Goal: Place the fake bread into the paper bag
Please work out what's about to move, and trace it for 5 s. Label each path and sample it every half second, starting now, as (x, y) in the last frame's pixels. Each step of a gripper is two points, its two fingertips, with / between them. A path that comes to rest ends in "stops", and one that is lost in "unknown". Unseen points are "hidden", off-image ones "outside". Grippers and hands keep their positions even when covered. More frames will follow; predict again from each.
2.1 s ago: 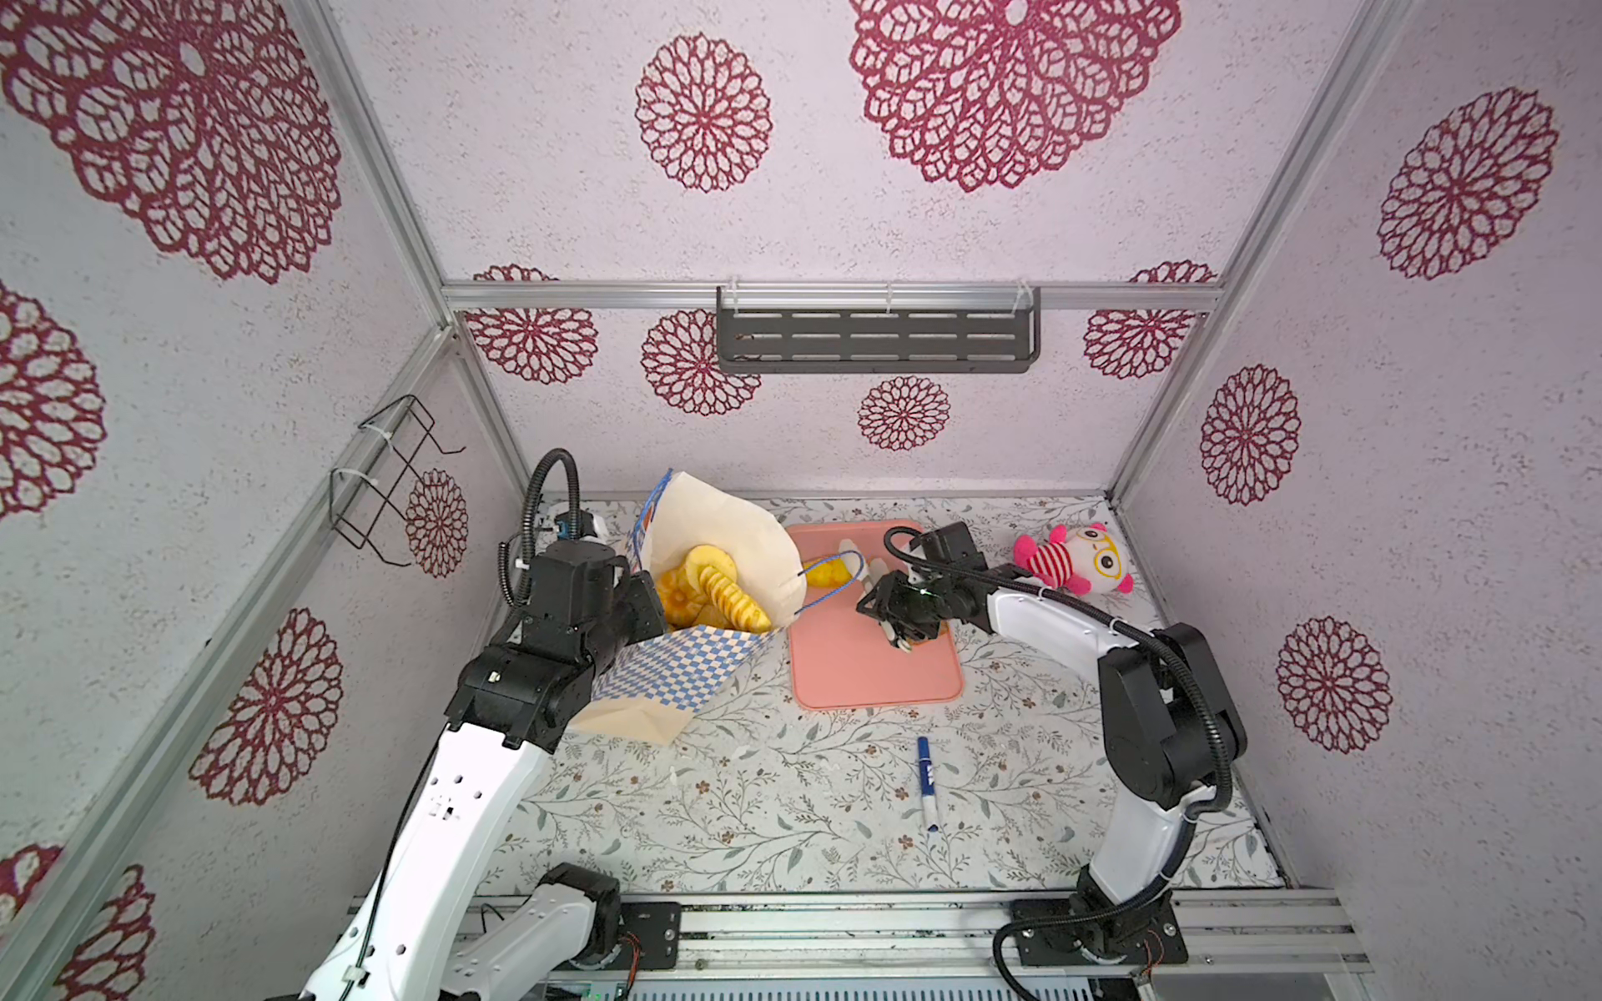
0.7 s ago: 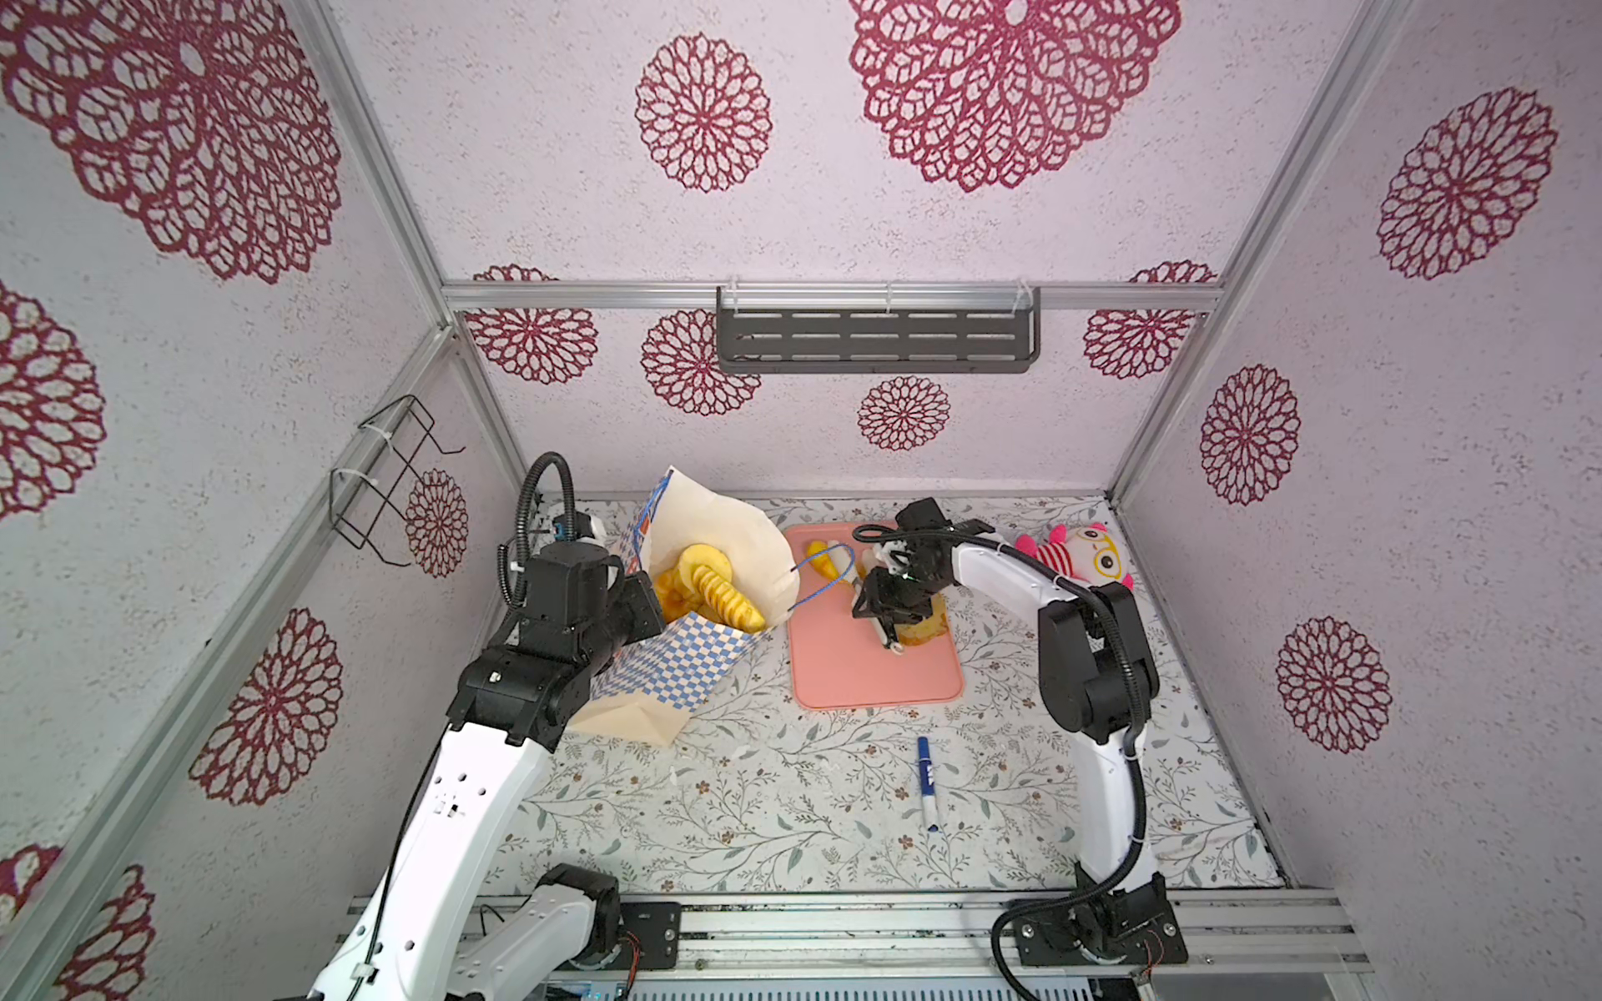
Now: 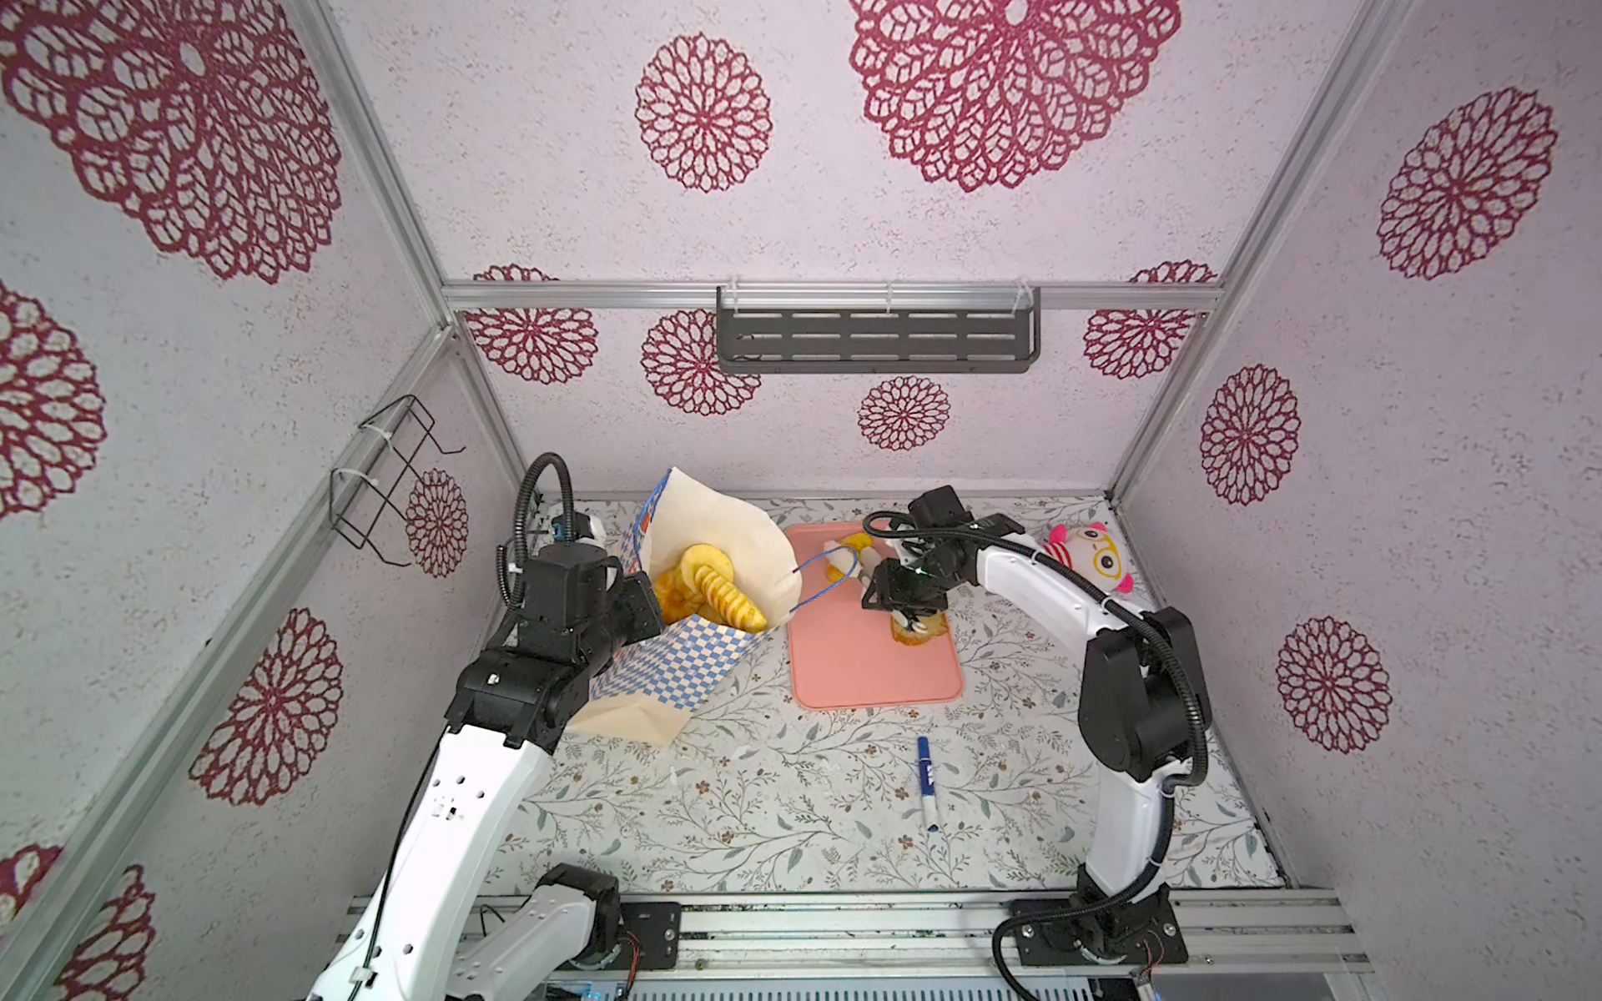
yellow fake croissant: (849, 551) (849, 551) (850, 551) (849, 549) (846, 546) (824, 529) (791, 503) (748, 505) (708, 567) (721, 563) (723, 561)
white-tipped metal tongs: (876, 586) (874, 583) (874, 579) (872, 573) (869, 573) (858, 564) (841, 551) (810, 556) (777, 591) (800, 567) (883, 547)
robot's right gripper: (865, 603)/(889, 607) (860, 603)/(887, 607) (860, 597)/(889, 600) (855, 589)/(885, 591) (857, 596)/(879, 595) (875, 589)/(894, 588) (906, 542)/(927, 541) (798, 582)/(821, 572) (766, 618)/(798, 601) (783, 597)/(817, 581) (916, 557)/(954, 550)

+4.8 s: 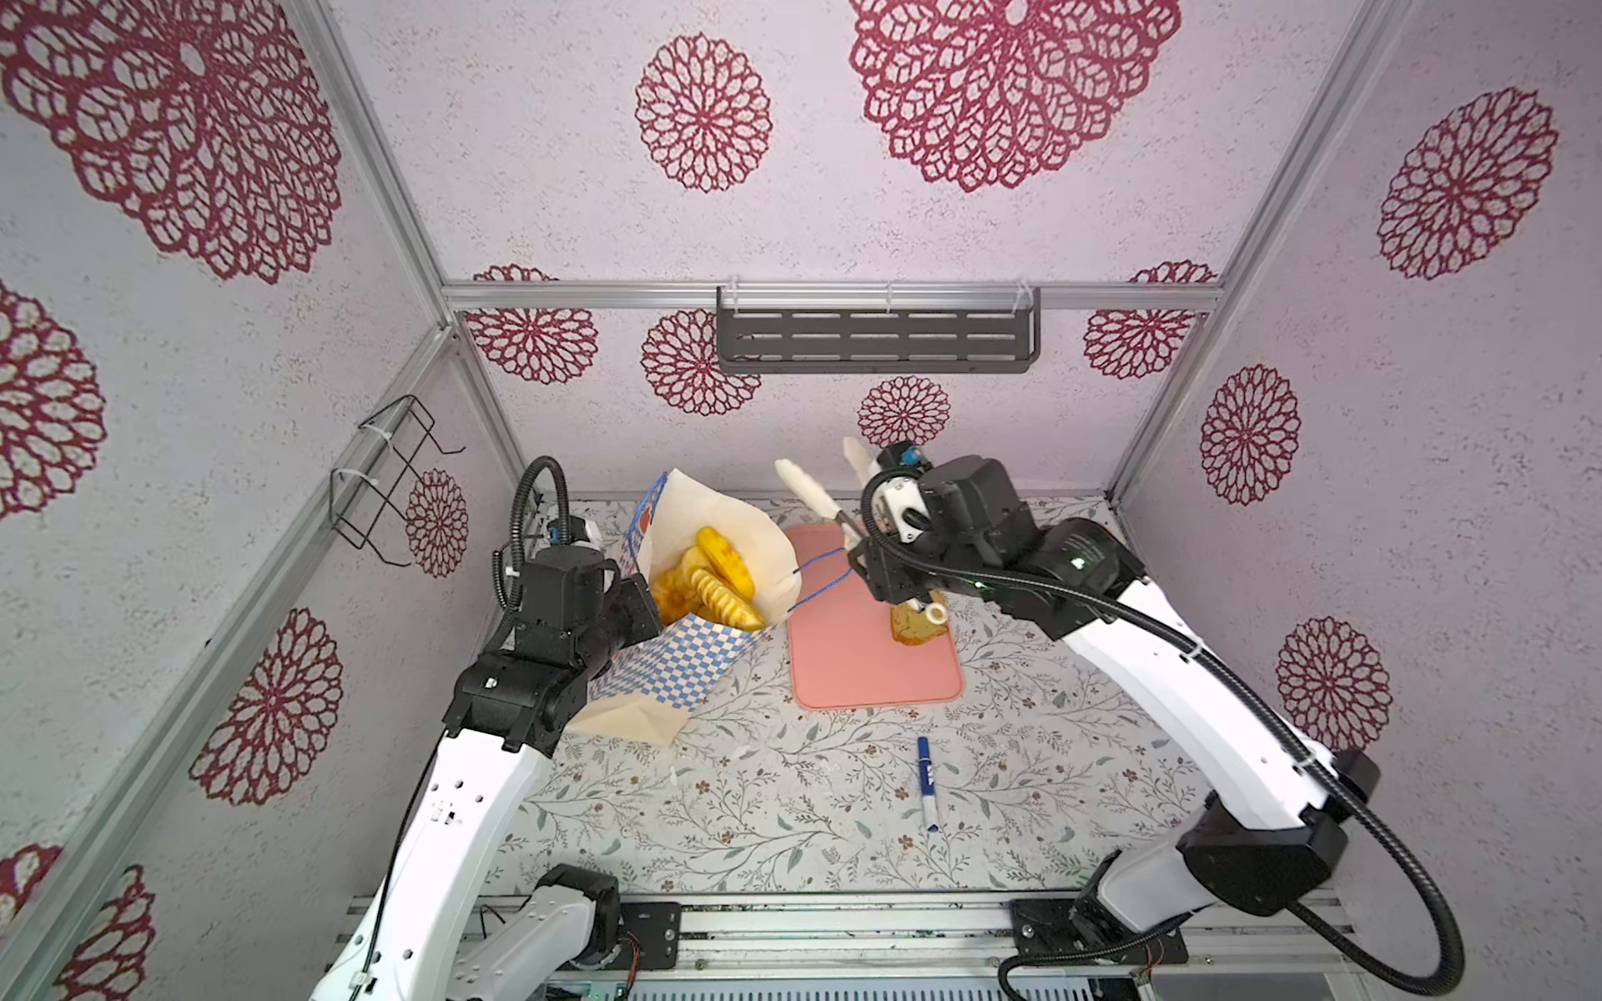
white-tipped metal tongs: (871, 531) (901, 573) (931, 615) (946, 642) (930, 643) (936, 639) (950, 644) (953, 648) (956, 652) (956, 655) (951, 643)
robot's right gripper: (850, 558)/(888, 544) (956, 603)/(993, 602) (942, 664)/(974, 668) (932, 667)/(963, 672) (914, 674)/(943, 678) (911, 661)/(939, 664) (933, 678)/(961, 684) (936, 677)/(964, 684) (940, 680)/(968, 687) (940, 686)/(968, 692) (934, 674)/(959, 679)

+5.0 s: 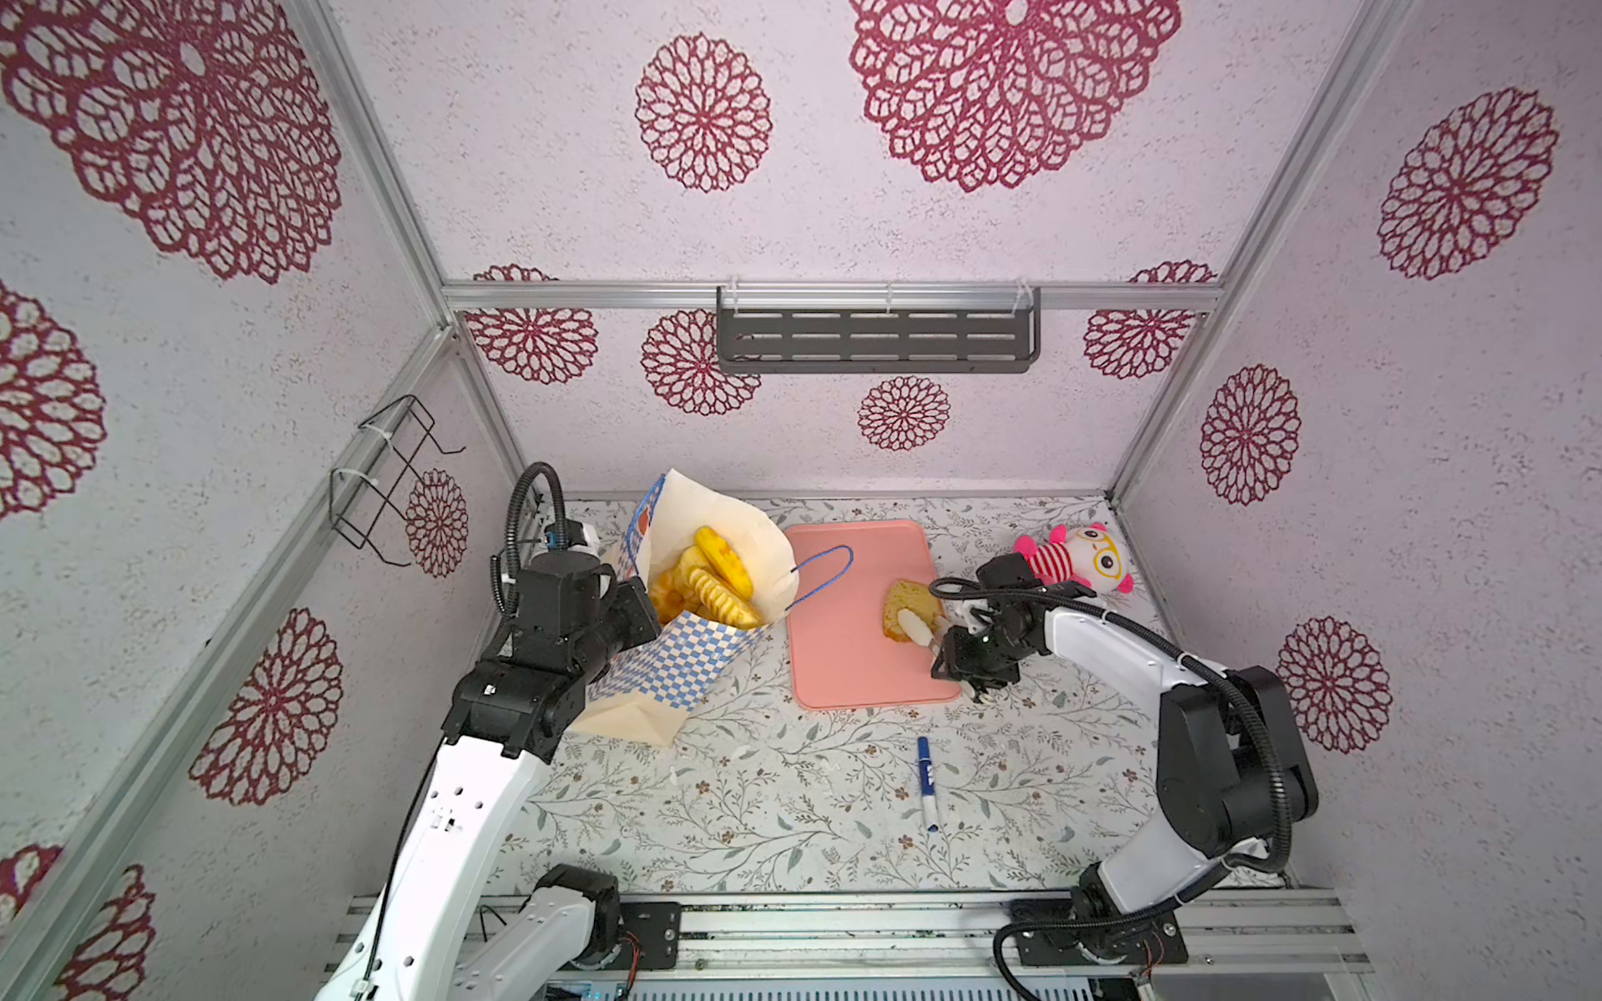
blue checkered paper bag: (681, 608) (678, 608) (678, 608) (678, 608) (677, 609) (674, 611) (670, 612) (651, 617) (637, 620) stops
yellow fake croissant: (723, 561) (721, 561) (721, 561) (721, 561) (722, 563) (718, 562) (716, 561) (689, 561) (671, 561) stops
fake bread slice: (911, 611) (894, 603) (896, 558) (818, 503) (737, 495) (671, 570) (660, 595) hidden hidden hidden hidden
ridged fake bread loaf: (716, 596) (716, 596) (713, 596) (713, 596) (713, 597) (710, 596) (707, 596) (677, 596) (658, 597) stops
white-tipped metal tongs: (951, 643) (949, 641) (956, 611) (897, 570) (827, 561) (766, 585) (795, 564) (938, 548) (1003, 620) (1018, 677) (1010, 681)
robot's left gripper: (639, 593)/(642, 592) (638, 594)/(641, 593) (637, 594)/(639, 593) (637, 594)/(639, 593) (635, 597)/(638, 596) (632, 598)/(635, 597) (627, 600)/(629, 599) (594, 616)/(597, 614) (565, 635)/(573, 630) (547, 650)/(569, 633) (521, 657)/(558, 629)
robot's right gripper: (934, 674)/(959, 679) (933, 667)/(946, 670) (939, 631)/(952, 633) (936, 560)/(949, 562) (796, 590)/(810, 587) (753, 616)/(773, 610) (760, 609)/(785, 601) (911, 544)/(936, 543) (1016, 673)/(1041, 677) (1002, 701)/(1031, 705) (991, 701)/(1039, 709)

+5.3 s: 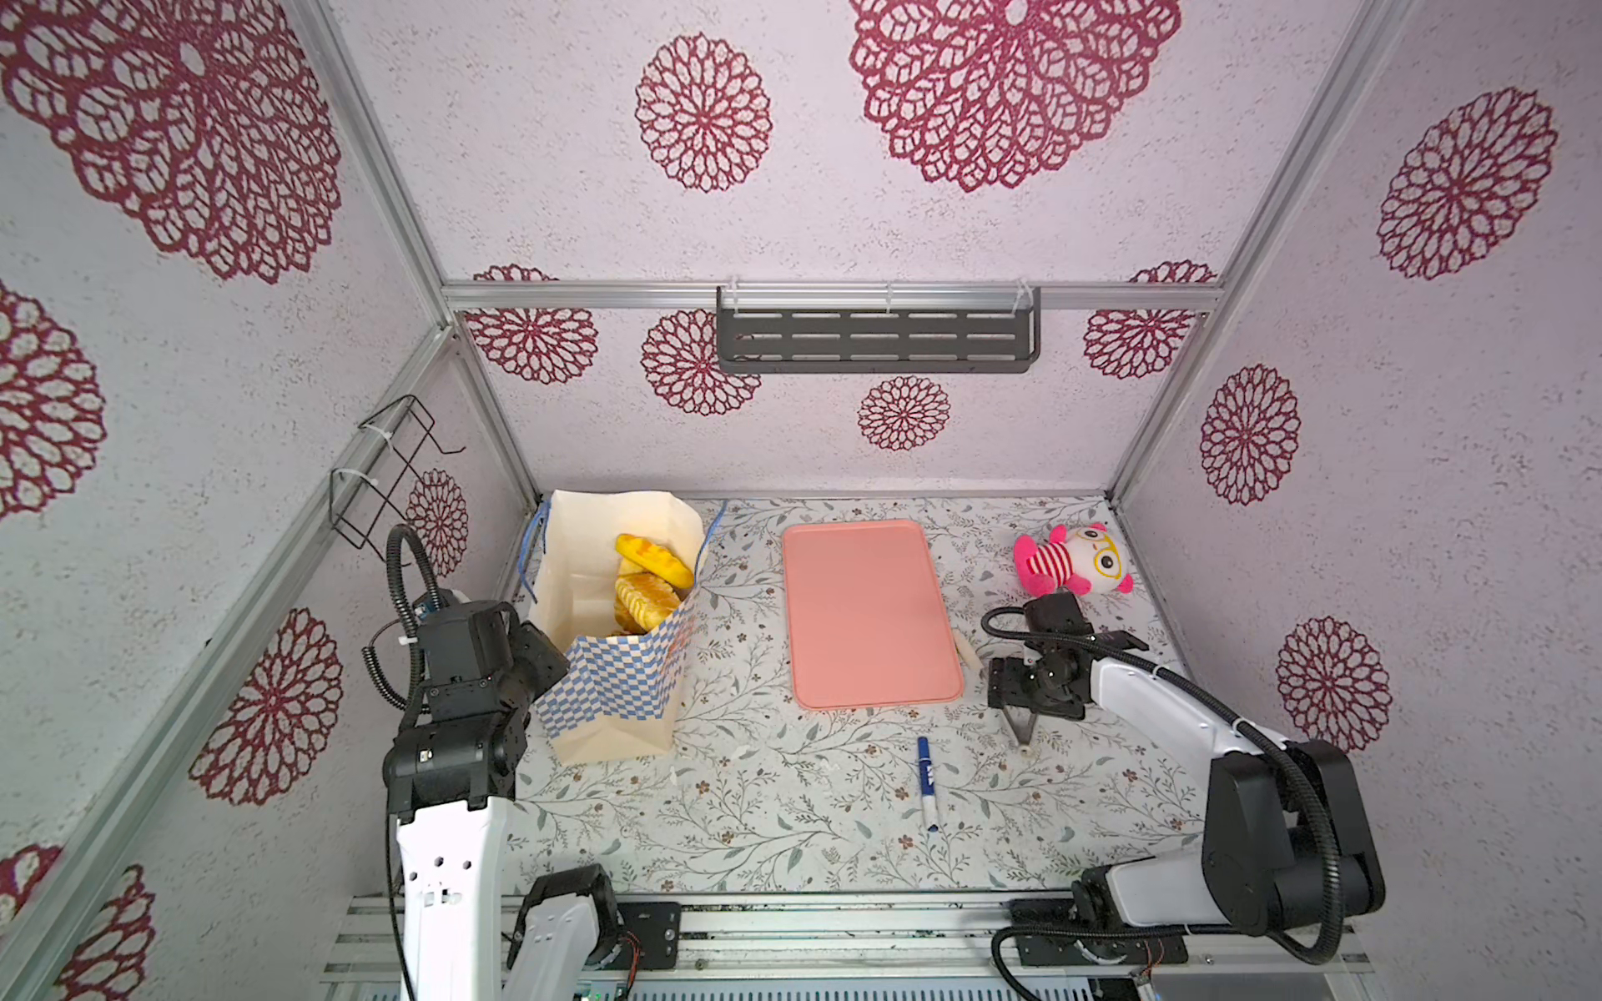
blue checkered paper bag: (616, 623) (598, 626) (585, 628) (583, 628) (583, 628) (582, 628) (572, 630) (550, 633) (537, 635) (529, 636) (513, 636)
yellow fake croissant: (653, 561) (632, 576) (604, 589) (596, 603) hidden hidden (572, 621) (532, 651) (522, 657) (511, 659) (493, 663)
ridged fake bread loaf: (641, 603) (619, 621) (600, 639) (588, 633) hidden hidden (562, 643) (526, 673) hidden hidden hidden
robot's left gripper: (511, 664)/(545, 636) (466, 680)/(529, 622) (451, 644)/(518, 589) (468, 591)/(541, 555) (702, 570)/(775, 576) (717, 545)/(773, 545) (689, 557)/(748, 566) (630, 558)/(691, 560) (631, 563)/(691, 567) (603, 569)/(663, 570) (593, 571)/(651, 570)
robot's right gripper: (991, 694)/(1044, 703) (987, 662)/(1050, 674) (987, 639)/(1045, 651) (984, 623)/(1038, 634) (985, 616)/(1045, 629) (1032, 620)/(1096, 643) (1045, 635)/(1110, 650) stops

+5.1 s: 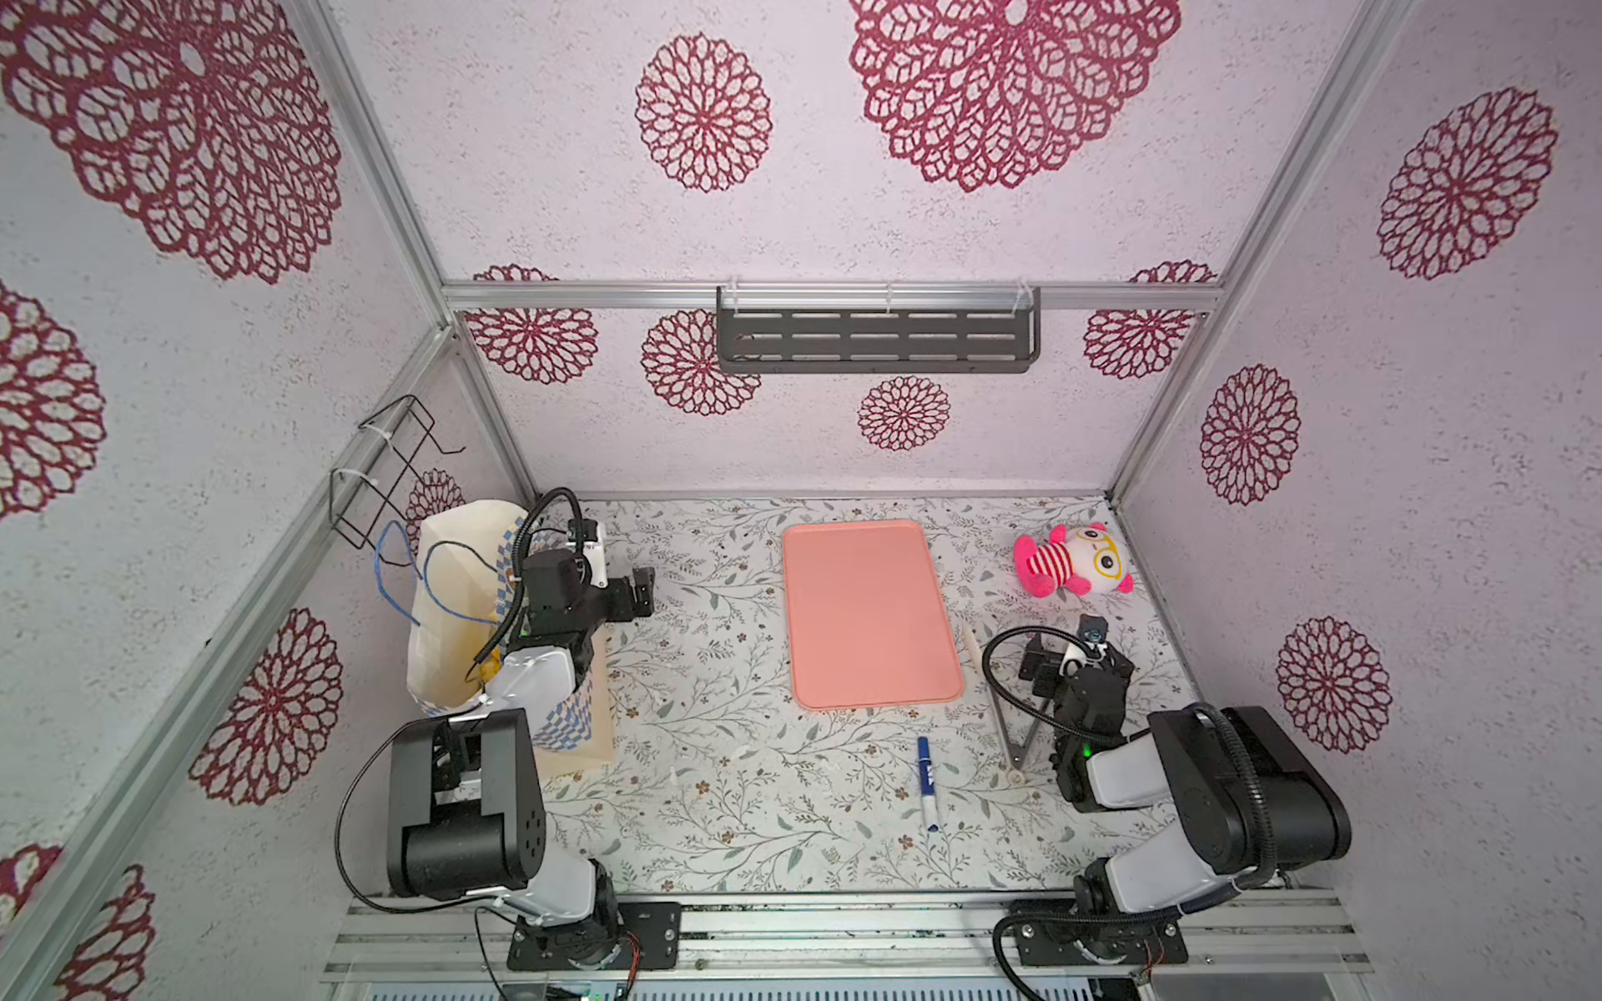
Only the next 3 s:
robot's left gripper: (594, 573)/(652, 572) (601, 589)/(658, 591) (597, 594)/(655, 596) (588, 595)/(646, 595) (573, 603)/(634, 599) stops

